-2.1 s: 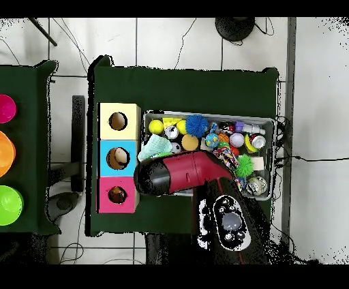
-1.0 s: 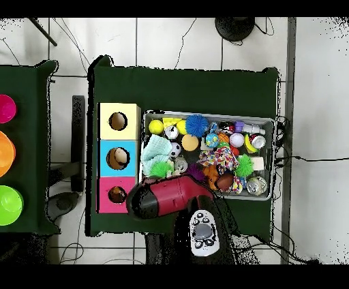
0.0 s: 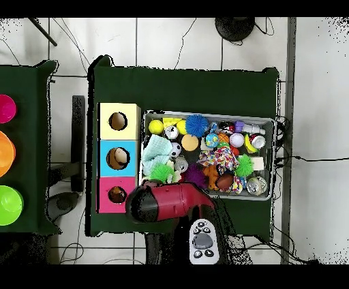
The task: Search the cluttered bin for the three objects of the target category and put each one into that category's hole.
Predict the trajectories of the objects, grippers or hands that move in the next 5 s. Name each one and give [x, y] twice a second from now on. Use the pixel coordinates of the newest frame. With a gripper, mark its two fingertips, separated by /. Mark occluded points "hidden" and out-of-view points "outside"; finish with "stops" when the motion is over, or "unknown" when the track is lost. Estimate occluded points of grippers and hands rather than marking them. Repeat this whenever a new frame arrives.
green spiky ball: [162, 174] [162, 178] [171, 166] [170, 164] [170, 164] hidden [170, 164] stops
silver can: [181, 165] [181, 165] [185, 163] [186, 162] [187, 162] hidden hidden hidden [187, 162] stops
gripper: [164, 183]/[164, 183] [164, 186]/[164, 186] [159, 185]/[170, 187] [159, 184]/[170, 186] [168, 180]/[179, 183] [185, 162]/[196, 166] [192, 154]/[203, 157] [193, 154]/[203, 157] [194, 156]/[204, 158] [201, 159]/[211, 162] [203, 163]/[213, 165]

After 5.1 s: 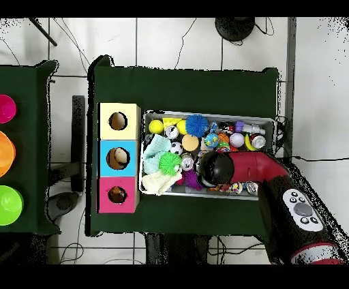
gripper: [202, 165]/[212, 167] [196, 173]/[206, 175] [194, 172]/[204, 173] [192, 168]/[203, 169] [196, 159]/[207, 160] [202, 147]/[213, 149] [208, 140]/[219, 142] [211, 136]/[222, 138] [216, 136]/[227, 137] [225, 135]/[236, 136] [223, 138]/[234, 139]

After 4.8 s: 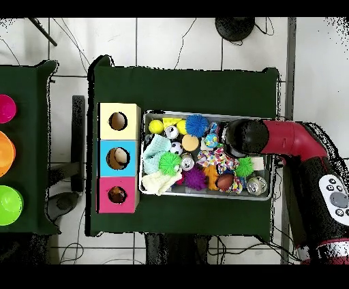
blue spiky ball: [196, 125] [196, 125] [196, 125] [196, 125] [194, 127] [191, 130] [189, 132] [189, 132] [196, 130] [200, 129] [202, 127]
blue globe ball: [212, 140] [211, 140] [210, 140] [209, 139] [206, 140] hidden hidden hidden hidden hidden [193, 144]
gripper: [225, 136]/[236, 138] [220, 140]/[231, 141] [221, 137]/[231, 138] [218, 132]/[228, 134] [210, 131]/[220, 132] [202, 134]/[212, 135] [201, 137]/[211, 137] [200, 141]/[210, 141] [198, 151]/[209, 150] [197, 160]/[208, 159] [199, 165]/[209, 165]

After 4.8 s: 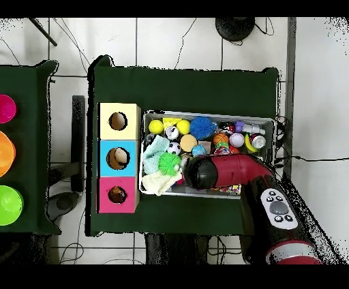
blue globe ball: [199, 151] [187, 138] [188, 139] [193, 143] [197, 146] [198, 153] [200, 161] [199, 158] stops
gripper: [198, 162]/[208, 162] [199, 168]/[209, 168] [204, 162]/[214, 163] [207, 156]/[217, 158] [213, 155]/[215, 155] [214, 154]/[214, 154] [207, 159]/[207, 159] [183, 169]/[183, 169] [177, 175]/[177, 175] [187, 174]/[187, 174] [184, 175]/[195, 176]

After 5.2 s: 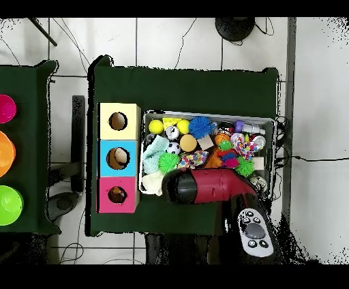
gripper: [185, 175]/[196, 176] [192, 169]/[203, 171] [217, 151]/[228, 153] [228, 141]/[238, 144] [223, 138]/[233, 140] [219, 142]/[229, 144] [220, 144]/[230, 146] [220, 143]/[230, 146] [222, 142]/[233, 144] [233, 136]/[245, 137] [244, 125]/[256, 127]

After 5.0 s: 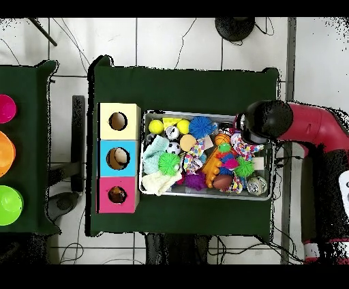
gripper: [244, 125]/[256, 127] [251, 117]/[262, 119] [250, 121]/[261, 123] [249, 129]/[260, 130] [241, 132]/[252, 134] [230, 133]/[240, 134] [228, 136]/[238, 137] [241, 134]/[251, 135] [250, 129]/[260, 131] [250, 130]/[260, 131] [250, 136]/[261, 138]

